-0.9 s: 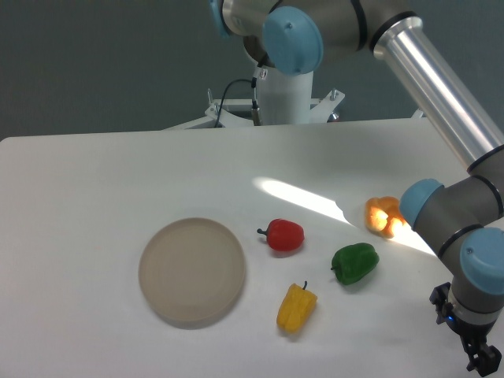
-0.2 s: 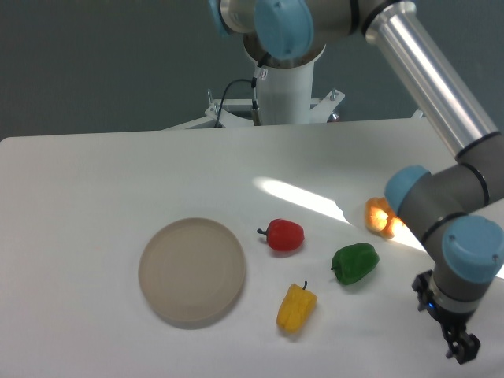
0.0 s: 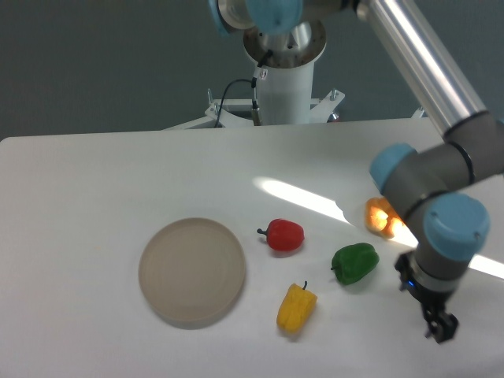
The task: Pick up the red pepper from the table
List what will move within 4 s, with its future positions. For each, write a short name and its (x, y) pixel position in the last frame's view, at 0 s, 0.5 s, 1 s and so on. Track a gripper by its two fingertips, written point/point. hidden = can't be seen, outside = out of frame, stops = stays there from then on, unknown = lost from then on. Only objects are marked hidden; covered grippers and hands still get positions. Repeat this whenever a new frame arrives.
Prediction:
red pepper: (284, 235) (284, 235) (284, 235) (284, 235) (284, 235) (287, 235) (300, 234) (313, 232) (324, 231)
gripper: (433, 332)/(408, 288) (367, 270)/(350, 230) (326, 244)/(313, 208) (299, 244)/(289, 209) (295, 247)/(286, 212) (290, 249)/(281, 215) (289, 245)/(284, 223) (303, 249)/(296, 226) (333, 242)/(324, 217)

